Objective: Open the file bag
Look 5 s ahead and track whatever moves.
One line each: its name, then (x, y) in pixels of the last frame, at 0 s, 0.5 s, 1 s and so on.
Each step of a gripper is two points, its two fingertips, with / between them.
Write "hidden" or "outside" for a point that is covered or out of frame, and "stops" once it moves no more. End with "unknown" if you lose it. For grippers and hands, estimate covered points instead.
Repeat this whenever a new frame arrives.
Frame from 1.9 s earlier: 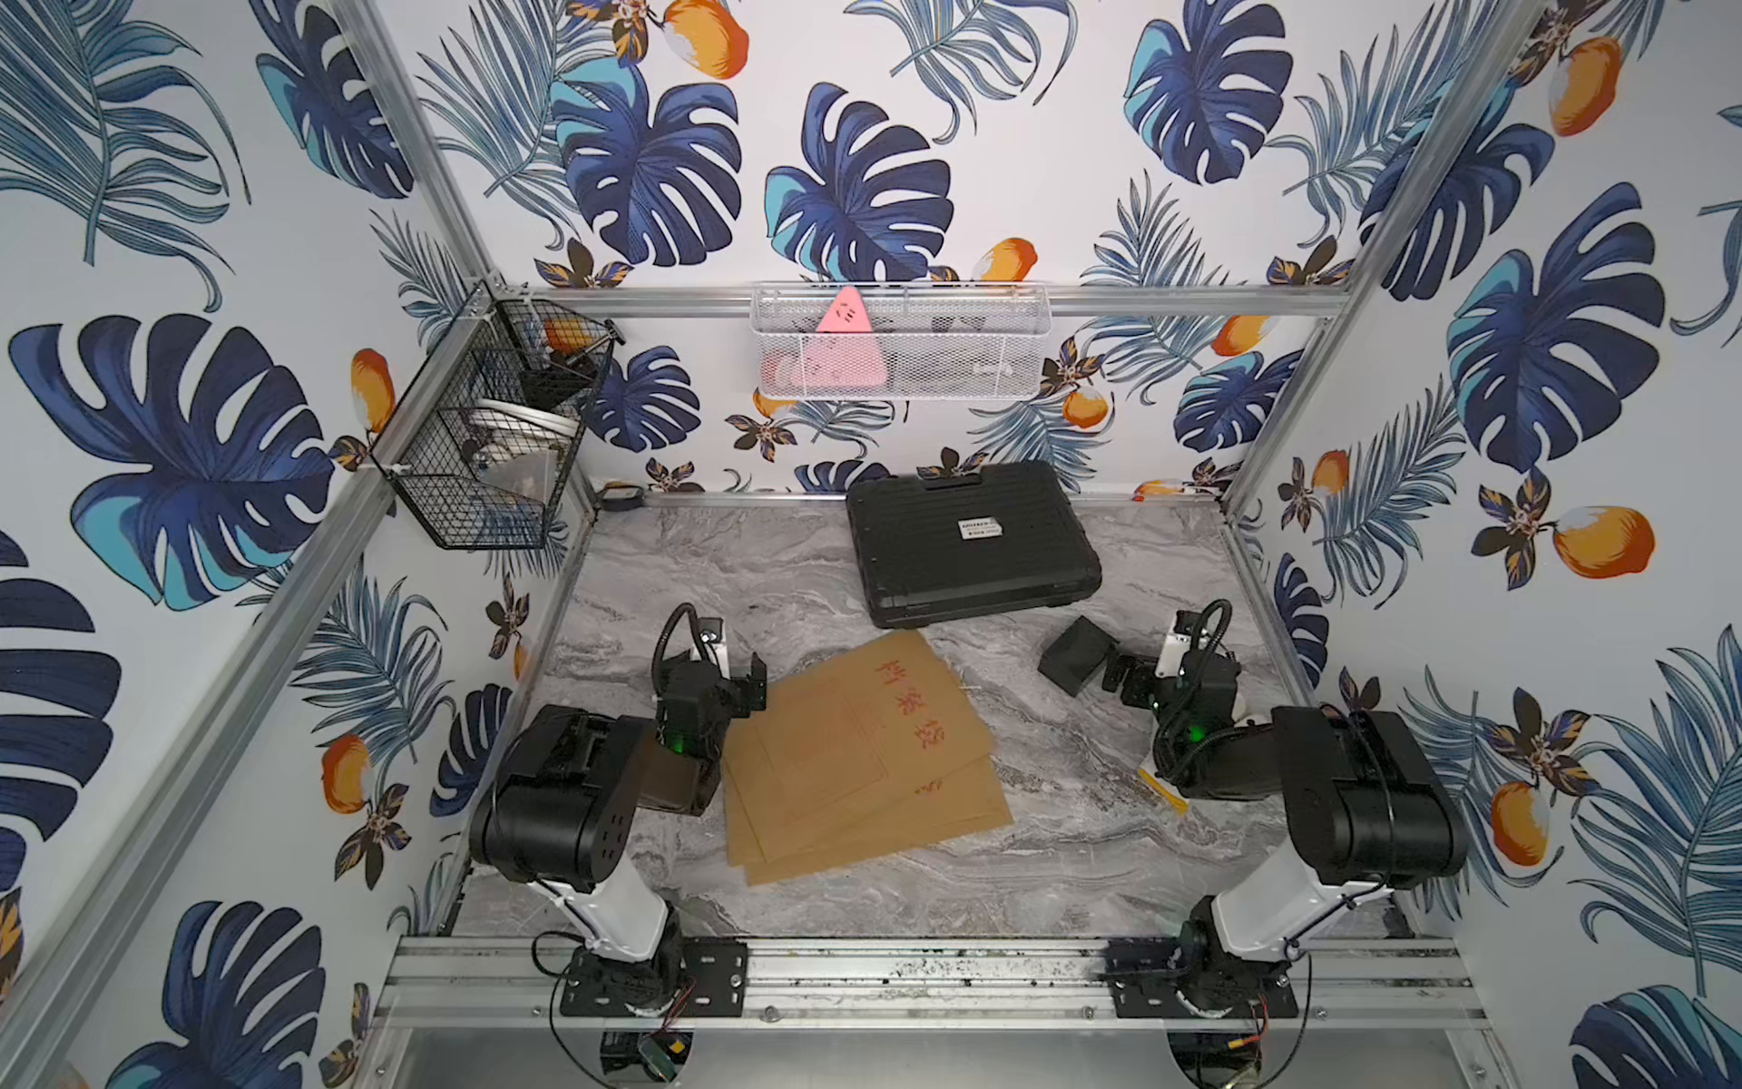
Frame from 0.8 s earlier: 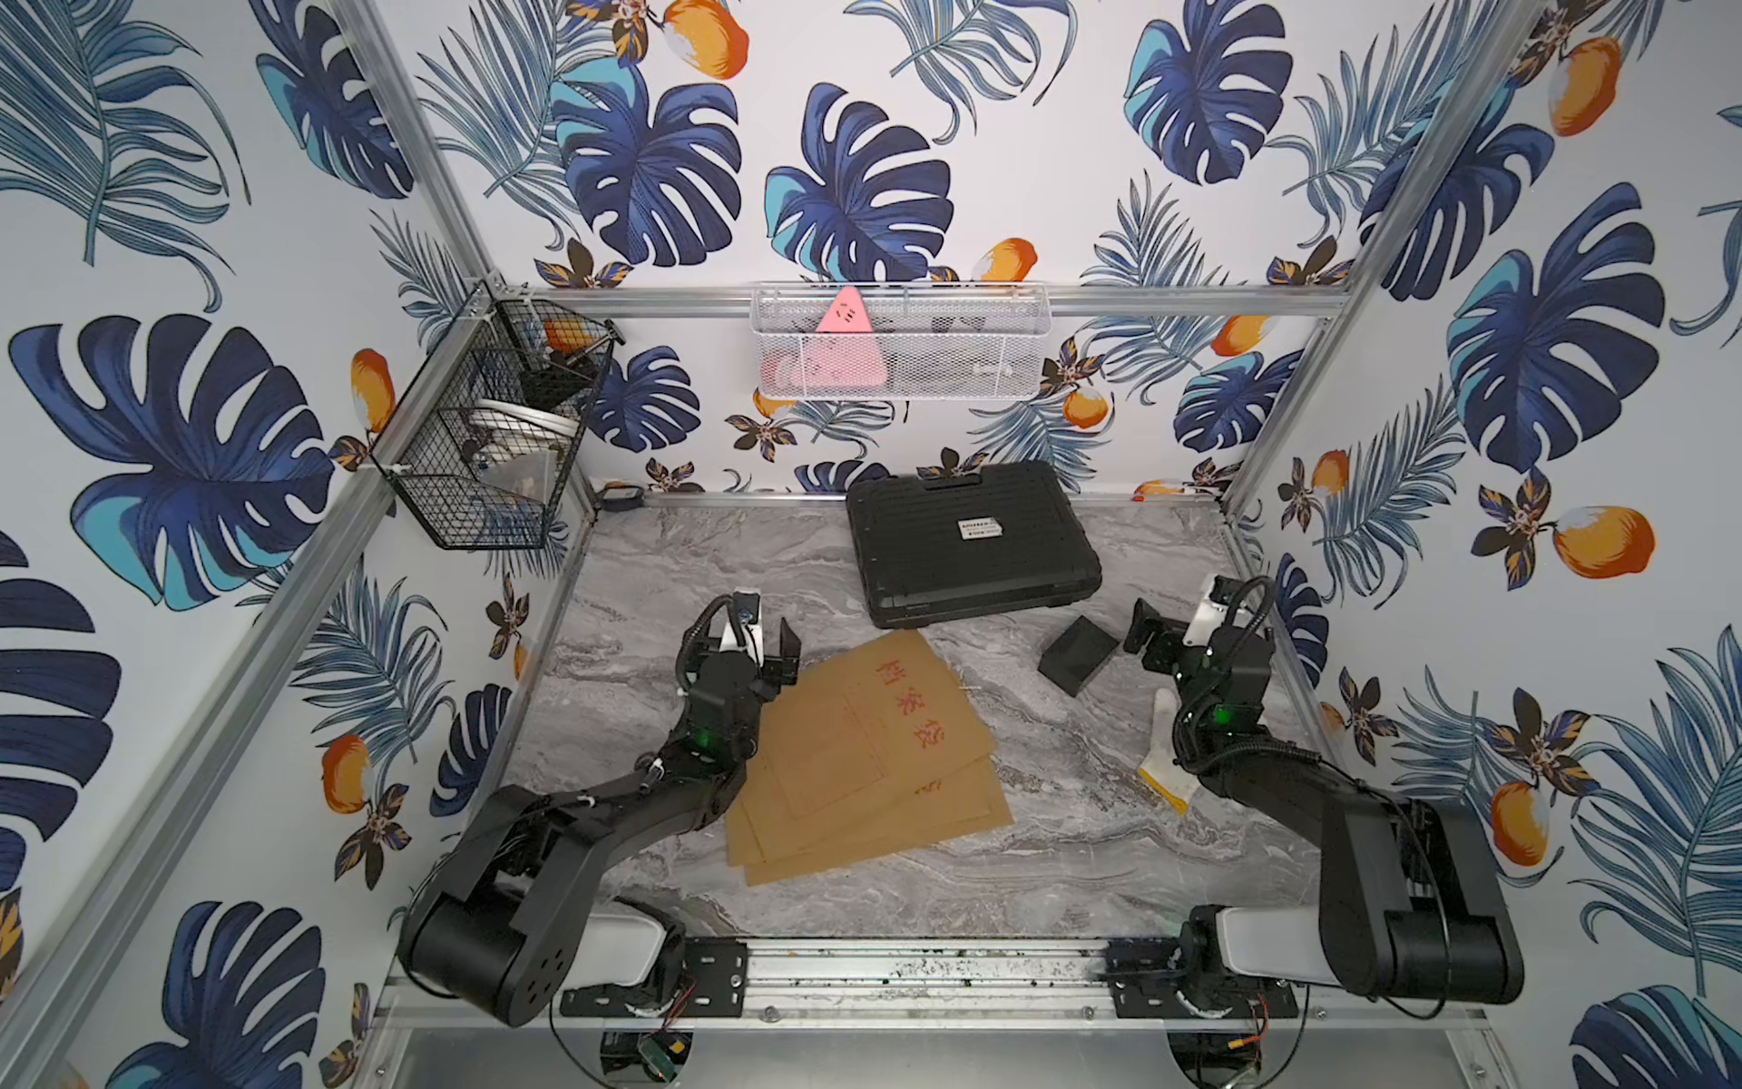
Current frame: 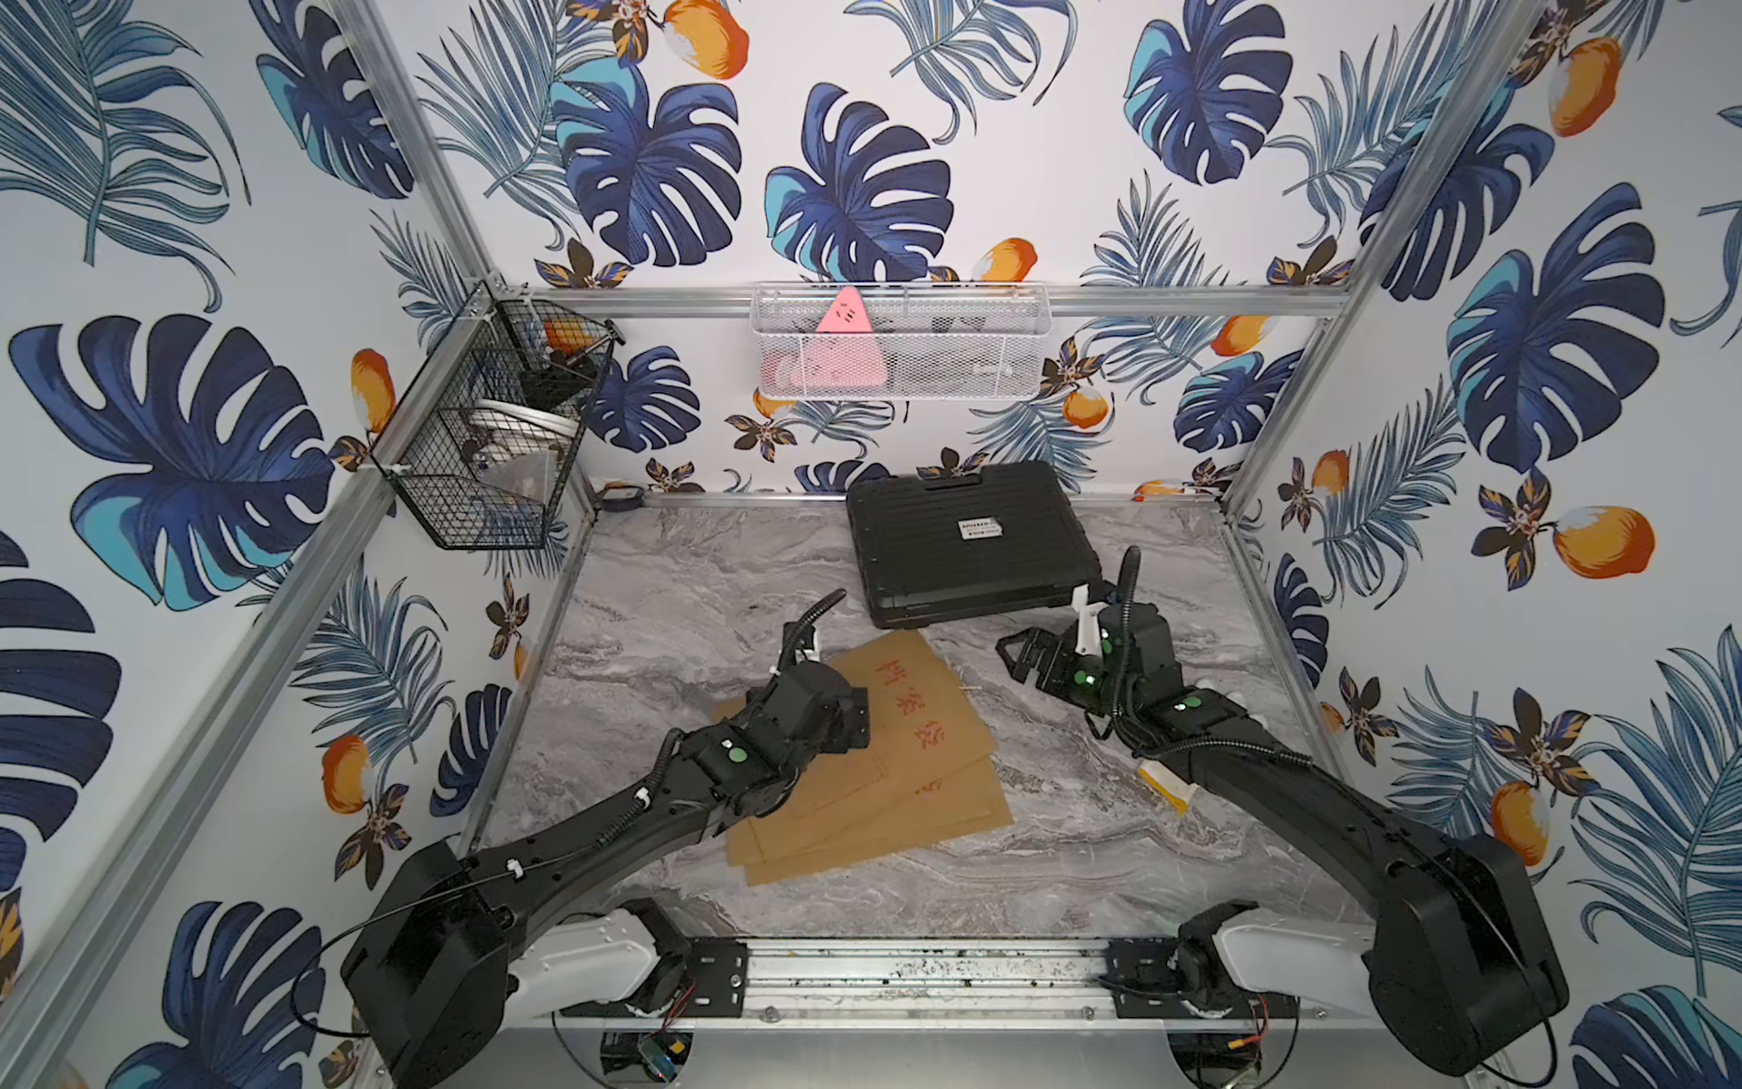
brown string-tie file bag: (846, 730) (846, 730) (846, 730) (846, 730) (847, 729) (849, 727) (849, 725) (849, 722) (854, 706) (858, 698) (862, 693)
robot's left gripper: (790, 696)/(861, 697) (844, 733)/(908, 749) (863, 749)/(920, 762) (844, 759)/(896, 758) (844, 763)/(893, 759) (846, 761)/(896, 756) (847, 759)/(898, 755) (849, 757)/(900, 752) (859, 723)/(927, 742) (875, 733)/(940, 775) (890, 720)/(932, 748)
robot's right gripper: (998, 645)/(1048, 666) (987, 640)/(1052, 653) (991, 683)/(1044, 705) (986, 714)/(1022, 746) (987, 726)/(1011, 755) (980, 722)/(996, 748) (980, 714)/(990, 736) (981, 719)/(985, 726) (988, 667)/(988, 668) (994, 639)/(995, 640) (997, 637)/(998, 638)

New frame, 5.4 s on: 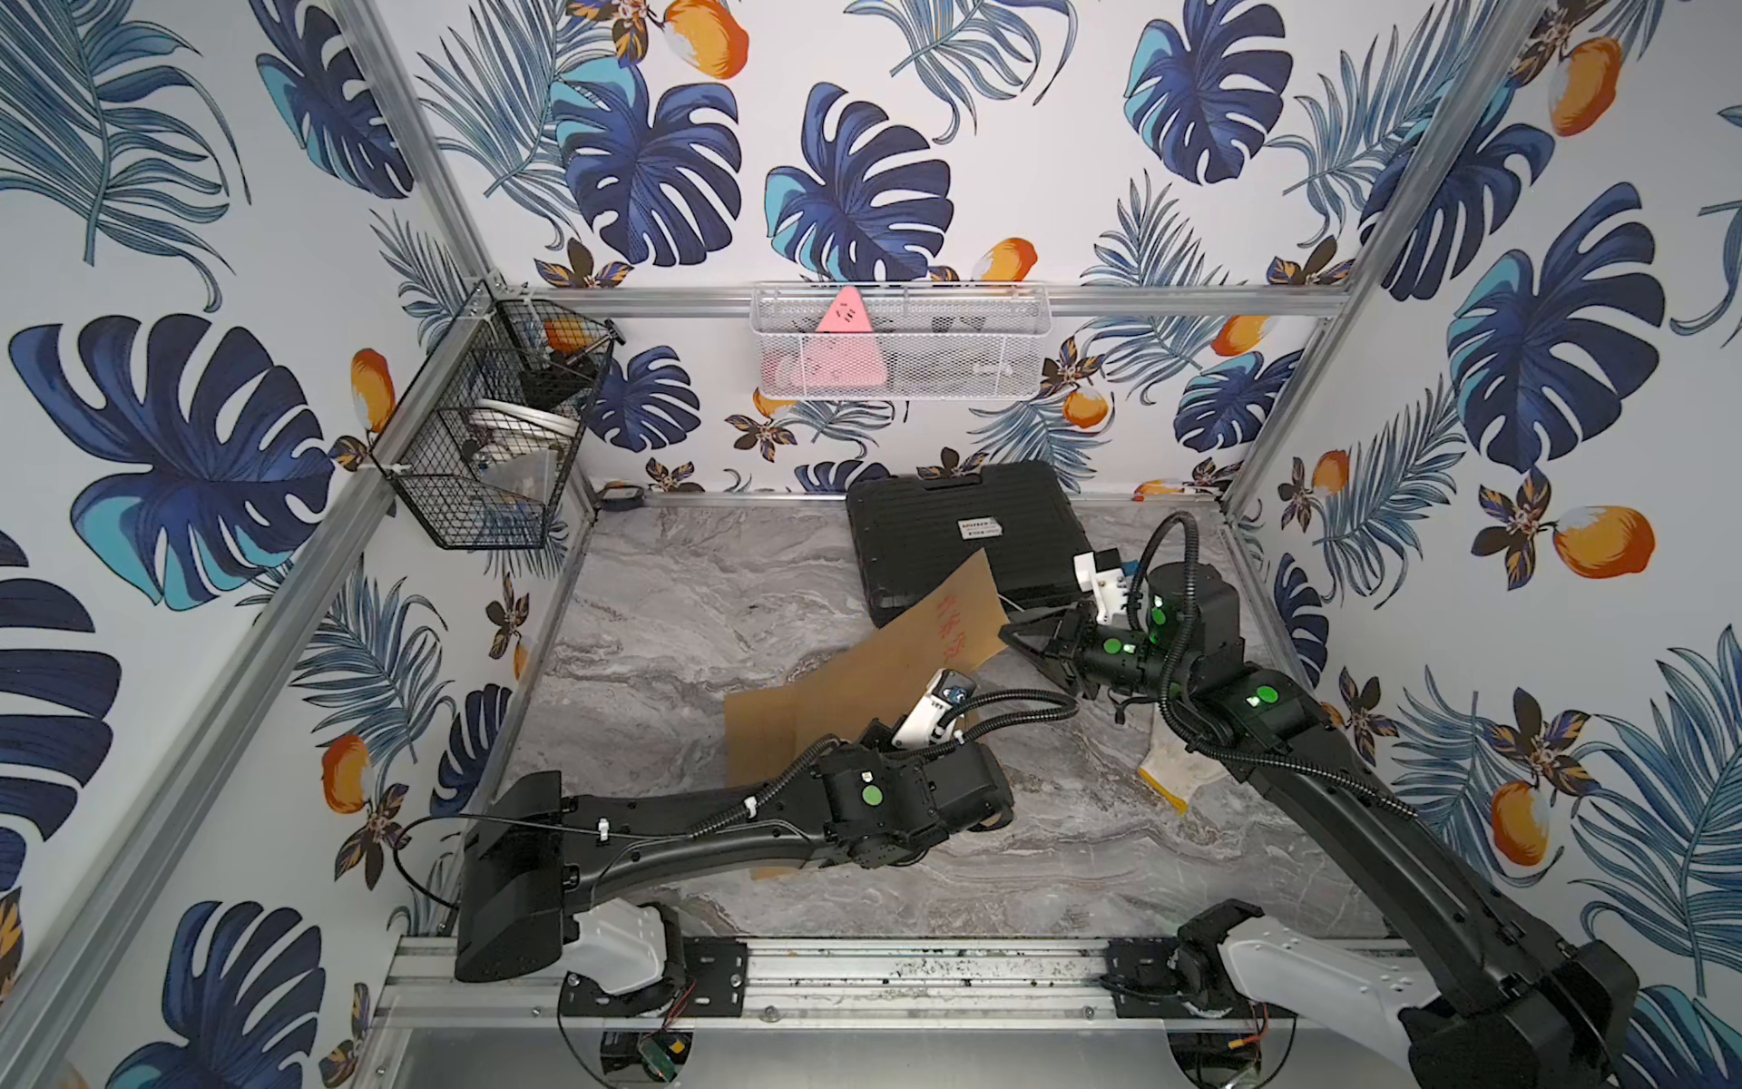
brown string-tie file bag: (866, 689) (887, 667) (905, 603) (948, 592) (954, 600) (973, 595) (994, 591) (1021, 581) (1032, 584) (1017, 596) (983, 569)
robot's left gripper: (904, 724)/(905, 725) (894, 706)/(897, 707) (885, 651)/(888, 653) (876, 652)/(878, 655) (863, 654)/(865, 657) (836, 629)/(842, 634) (845, 592)/(918, 649) (888, 547)/(945, 597) (906, 505)/(919, 525) (917, 517)/(918, 528) (893, 513)/(895, 515)
robot's right gripper: (1002, 632)/(1003, 633) (1046, 577)/(1087, 605) (1031, 613)/(1082, 620) (1024, 585)/(1034, 572) (1043, 594)/(1032, 581) (1051, 608)/(1050, 607) (1088, 605)/(1087, 604) (1112, 611)/(1111, 609) (1109, 619)/(1109, 617) (1100, 613)/(1100, 612) (1110, 581)/(1125, 567)

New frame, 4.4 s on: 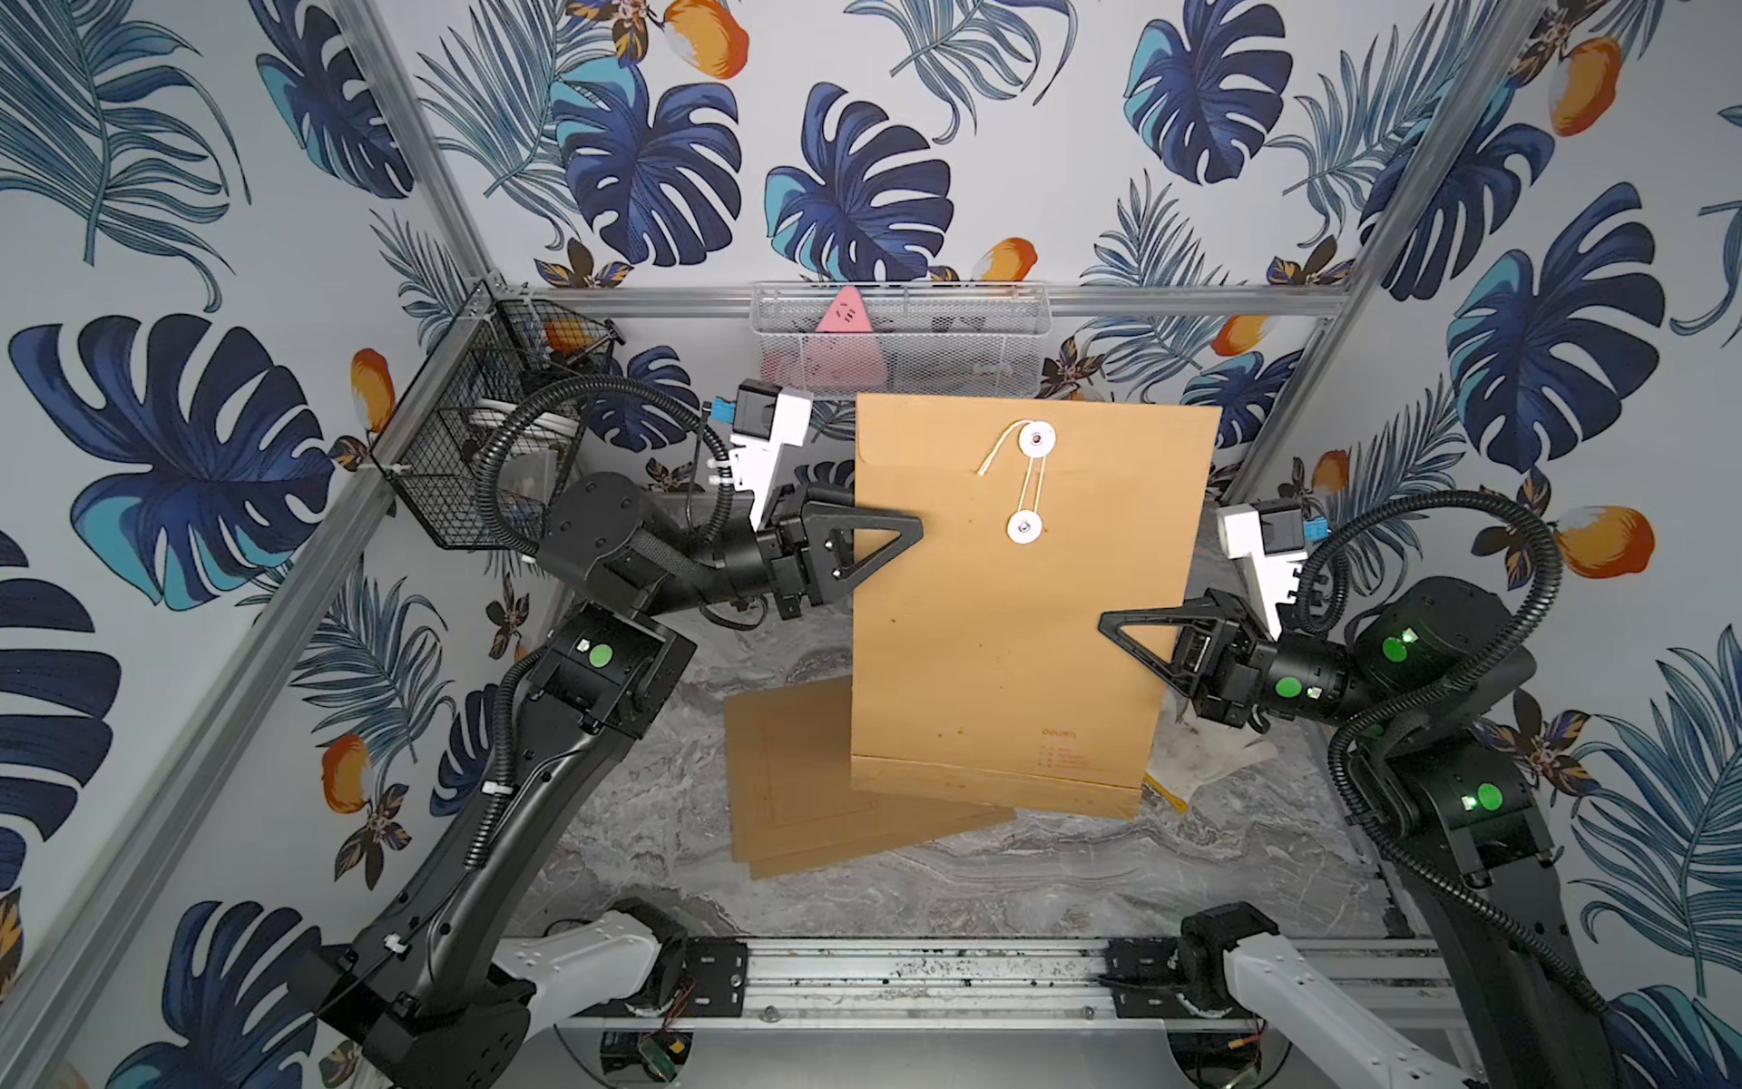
brown string-tie file bag: (1023, 602) (989, 574) (904, 591) (902, 616) (911, 623) (916, 626) (915, 634) (897, 650) (886, 661) stops
robot's left gripper: (916, 513)/(918, 527) (904, 524)/(905, 527) (866, 541)/(869, 543) (908, 595)/(911, 597) (913, 596)/(916, 599) (917, 599)/(920, 601) (917, 600)/(920, 602) (913, 617)/(915, 620) (911, 631)/(914, 634) stops
robot's right gripper: (1101, 616)/(1101, 615) (1106, 598)/(1109, 588) (1096, 533)/(1116, 549) (985, 556)/(996, 570) (969, 553)/(976, 562) (968, 553)/(972, 559) (971, 554)/(972, 555) (981, 556)/(982, 557) (1006, 560)/(1007, 560) (1022, 574)/(1023, 575) (1009, 595)/(1010, 596)

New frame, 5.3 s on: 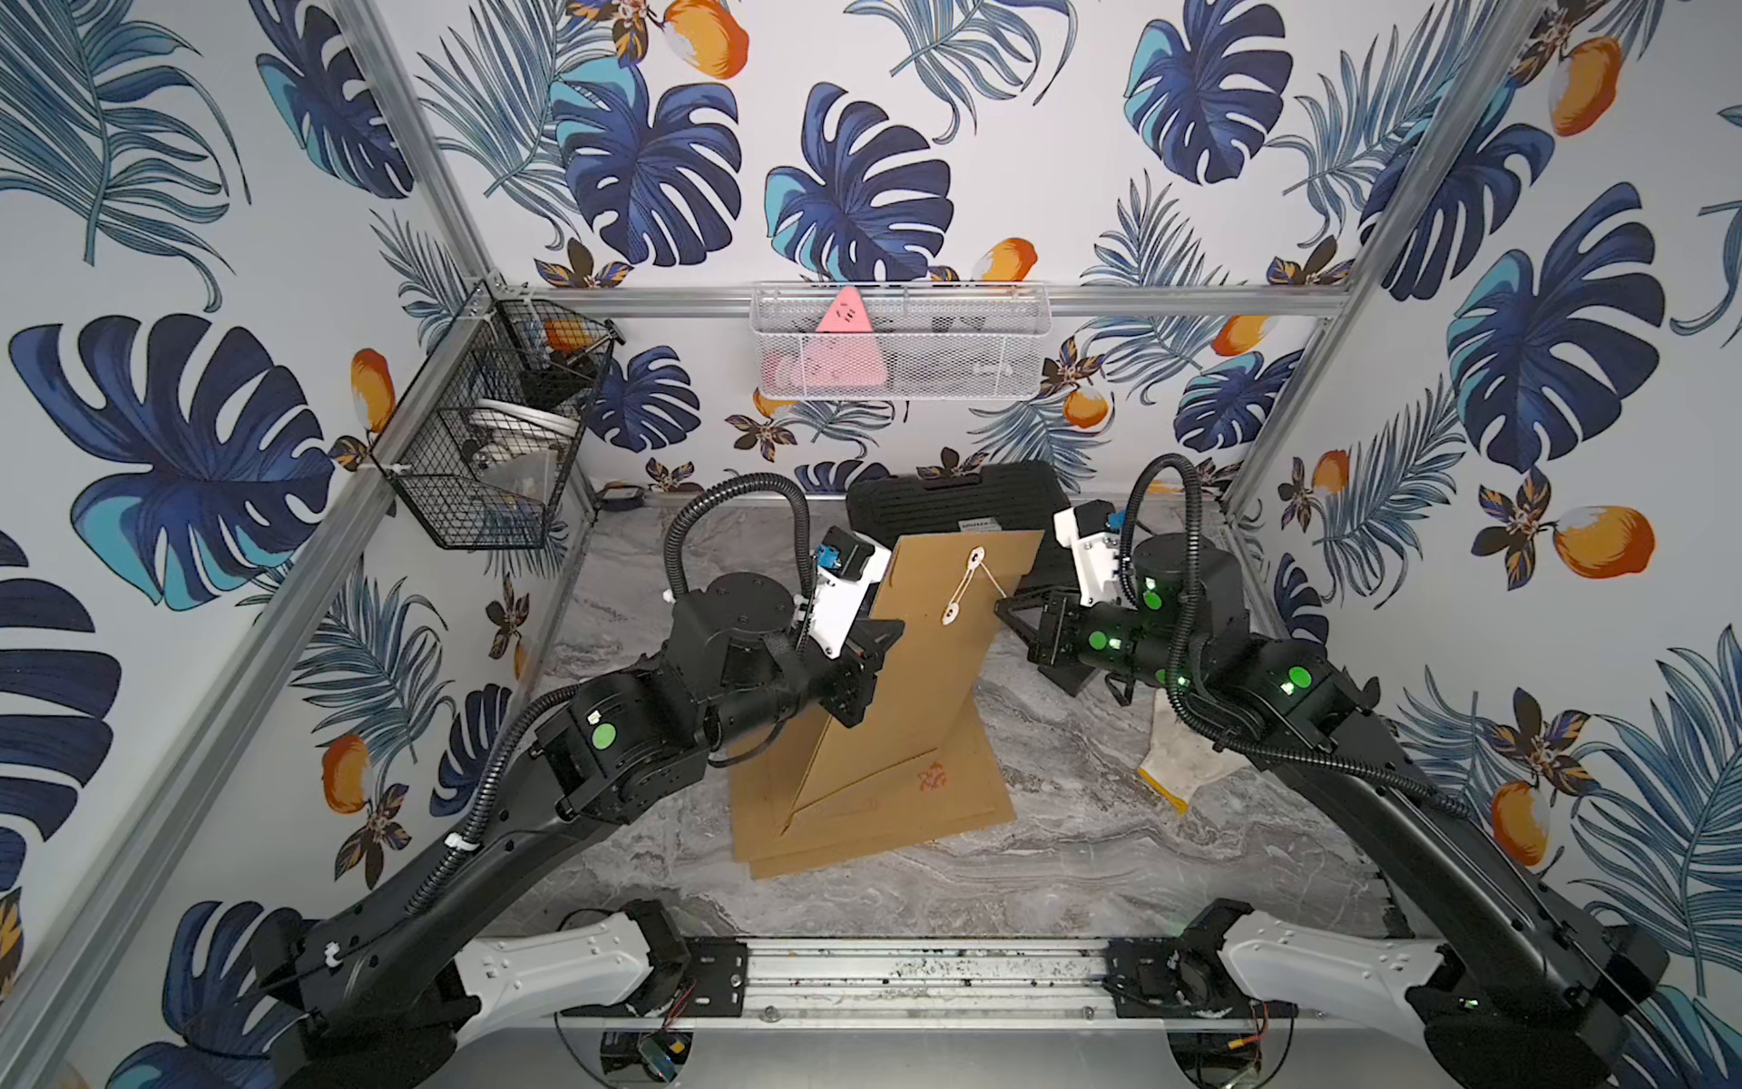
brown string-tie file bag: (901, 659) (898, 659) (898, 658) (890, 659) (860, 672) (855, 684) (860, 688) (860, 691) (855, 697) (867, 694) (911, 701)
robot's left gripper: (901, 626)/(904, 629) (901, 625)/(904, 627) (903, 625)/(906, 627) (900, 620)/(903, 622) (891, 631)/(894, 634) (891, 647)/(894, 650) (894, 652)/(897, 655) (893, 654)/(896, 657) (889, 661)/(891, 664) (889, 656)/(892, 659) (903, 652)/(906, 653)
robot's right gripper: (996, 607)/(997, 607) (977, 624)/(978, 623) (953, 642)/(954, 641) (945, 634)/(946, 634) (970, 597)/(971, 596) (983, 584)/(984, 584) (1001, 576)/(1002, 576) (1017, 577)/(1018, 577) (1031, 585)/(1032, 585) stops

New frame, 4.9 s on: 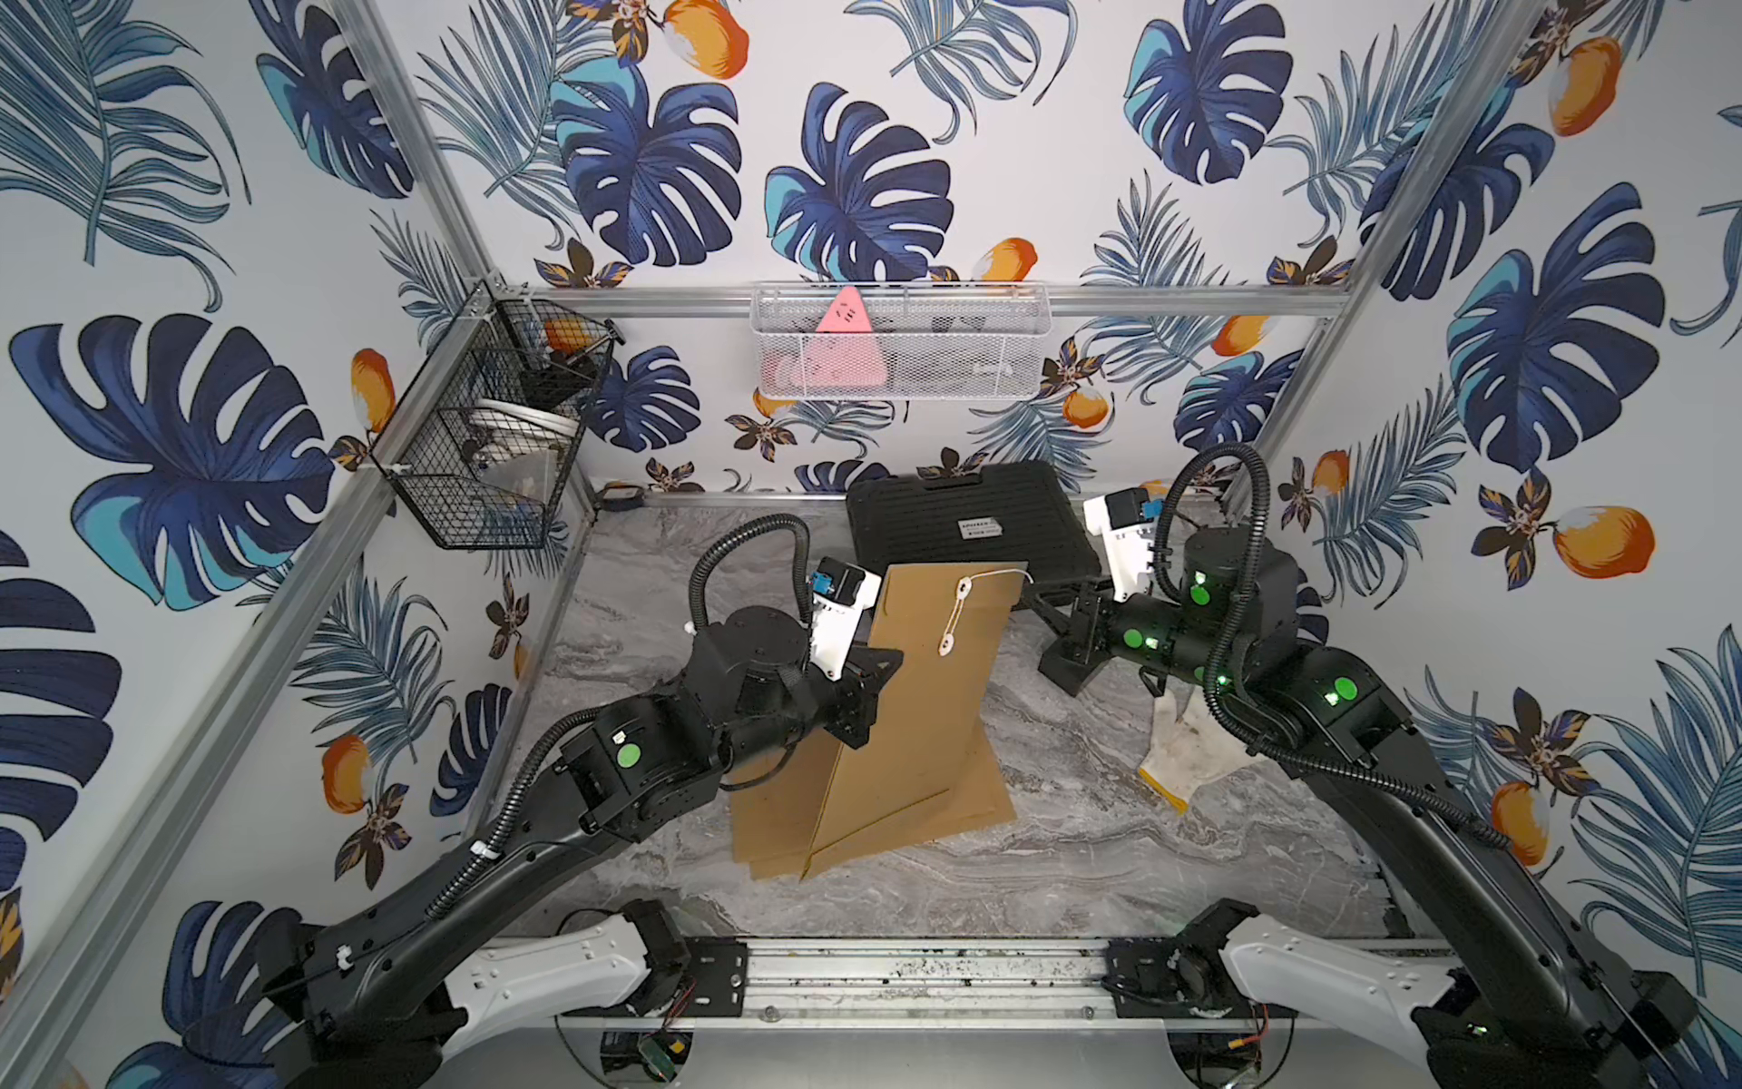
brown string-tie file bag: (906, 705) (928, 686) (934, 676) (931, 673) (933, 672) (926, 669) (915, 667) (901, 667) (892, 674) stops
robot's left gripper: (900, 656)/(903, 658) (917, 641)/(920, 642) (917, 636)/(920, 637) (915, 634)/(917, 635) (914, 633)/(917, 634) (913, 627)/(915, 628) (913, 612)/(916, 614) (929, 627)/(932, 629) (930, 635)/(933, 638) stops
robot's right gripper: (1023, 591)/(1025, 591) (1012, 599)/(1013, 599) (998, 625)/(999, 625) (988, 645)/(988, 644) (979, 661)/(980, 661) (968, 673)/(968, 673) (956, 661)/(957, 661) (976, 622)/(977, 621) (1012, 589)/(1013, 588) (1027, 573)/(1028, 572) (1040, 563)/(1041, 563)

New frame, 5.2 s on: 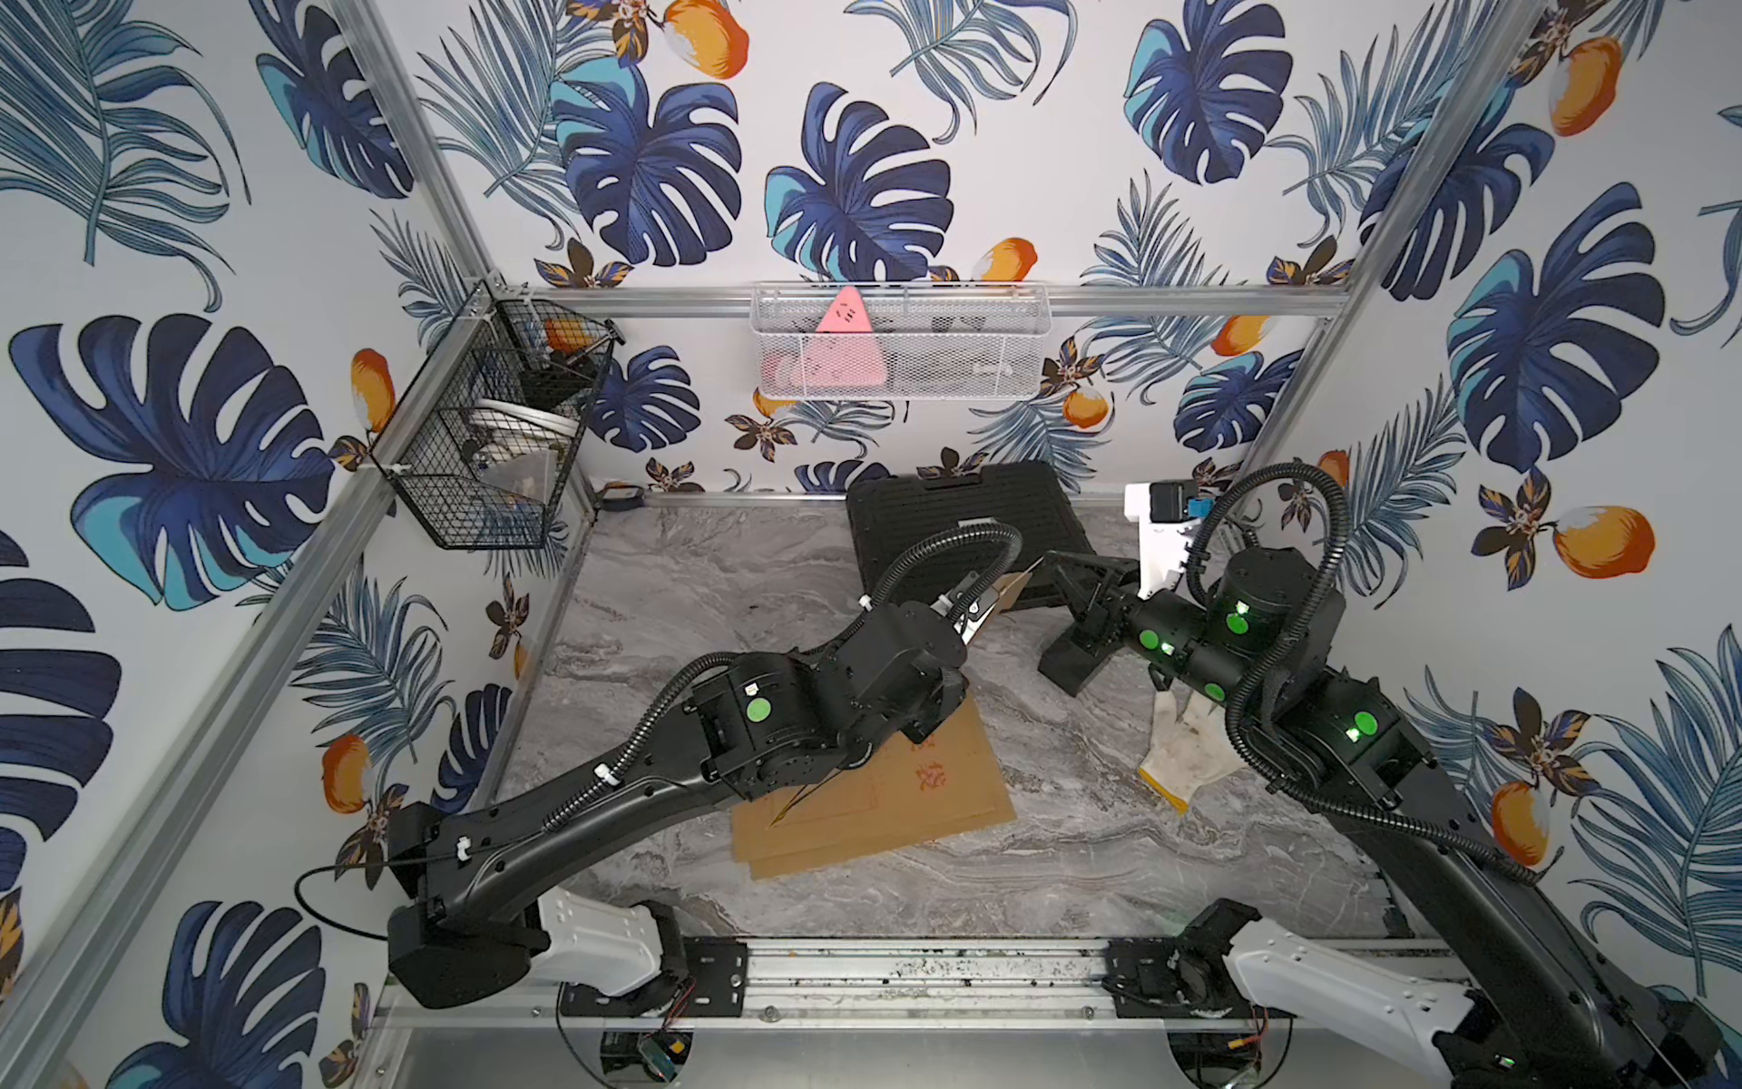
brown string-tie file bag: (887, 681) (887, 686) (885, 692) (914, 668) (935, 652) (944, 639) (948, 625) (948, 614) (940, 602) (934, 572) (934, 553)
robot's left gripper: (937, 644)/(940, 647) (937, 651)/(939, 654) (926, 659)/(929, 662) (927, 644)/(930, 646) (915, 613)/(918, 614) (918, 594)/(921, 595) (920, 584)/(923, 585) (922, 574)/(924, 576) (913, 568)/(916, 569) (907, 534)/(910, 536) (908, 511)/(912, 512)
robot's right gripper: (1045, 559)/(1046, 559) (1071, 549)/(1072, 549) (1096, 550)/(1097, 550) (1077, 569)/(1078, 569) (1079, 582)/(1081, 582) (1046, 604)/(1047, 603) (1025, 622)/(1026, 622) (1008, 641)/(1010, 640) (1000, 654)/(1001, 653) (1000, 665)/(1001, 664) (996, 676)/(997, 676)

